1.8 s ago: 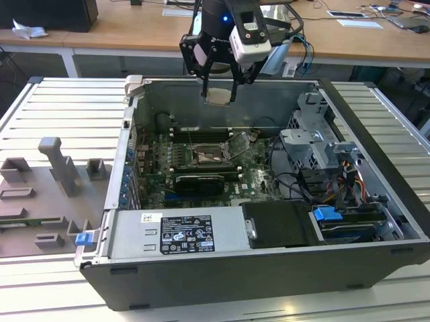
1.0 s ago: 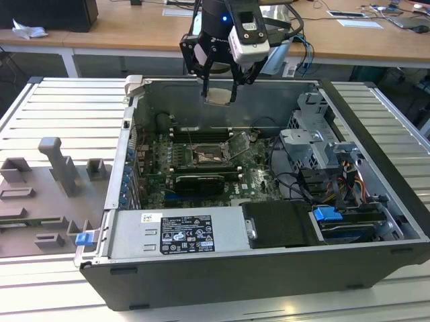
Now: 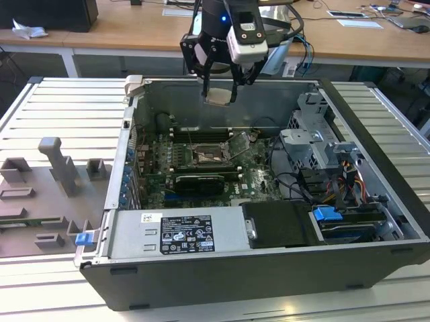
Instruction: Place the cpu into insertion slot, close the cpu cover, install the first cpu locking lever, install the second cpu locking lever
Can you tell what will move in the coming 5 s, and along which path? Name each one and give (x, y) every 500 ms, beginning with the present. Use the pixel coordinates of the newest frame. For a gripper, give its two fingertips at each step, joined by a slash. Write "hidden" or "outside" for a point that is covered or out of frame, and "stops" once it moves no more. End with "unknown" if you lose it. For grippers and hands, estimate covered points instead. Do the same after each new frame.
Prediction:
gripper: (231, 102)/(208, 97) (231, 102)/(208, 97) (231, 102)/(208, 97) (231, 102)/(208, 97) (232, 103)/(208, 97) (232, 104)/(209, 98) (232, 105)/(210, 98) (232, 107)/(211, 98) (232, 108)/(211, 99) stops

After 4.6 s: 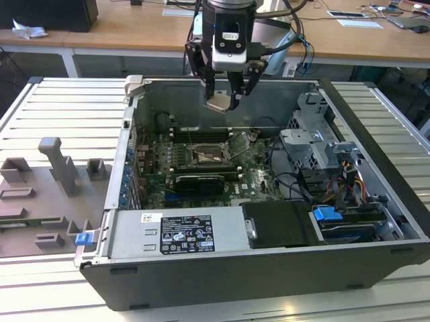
silver square CPU: (220, 103) (220, 104) (220, 105) (220, 107) (220, 108) (220, 110) (219, 112) (219, 113) (218, 114) stops
gripper: (232, 109)/(211, 101) (232, 110)/(211, 102) (232, 112)/(212, 103) (232, 114)/(213, 104) (231, 117)/(214, 106) (231, 119)/(215, 107) (231, 120)/(215, 108) (231, 120)/(215, 108) (230, 122)/(216, 109) (229, 124)/(215, 112) (228, 127)/(215, 113)

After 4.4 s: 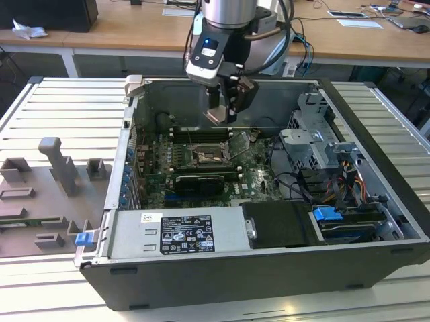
silver square CPU: (218, 115) (217, 117) (216, 118) (216, 119) (215, 120) (215, 122) (214, 123) (213, 124) stops
gripper: (229, 124)/(215, 111) (228, 126)/(215, 113) (227, 128)/(217, 114) (227, 129)/(217, 115) (226, 130)/(217, 116) (226, 131)/(217, 117) (224, 133)/(216, 118) (223, 135)/(215, 120) stops

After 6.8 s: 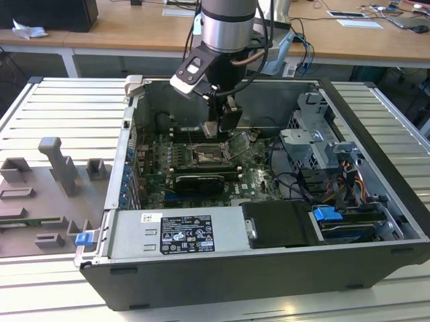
gripper: (221, 139)/(214, 125) (221, 141)/(214, 126) (220, 141)/(214, 126) (220, 142)/(214, 127) (220, 143)/(214, 128) (220, 144)/(214, 129) (220, 145)/(214, 130) stops

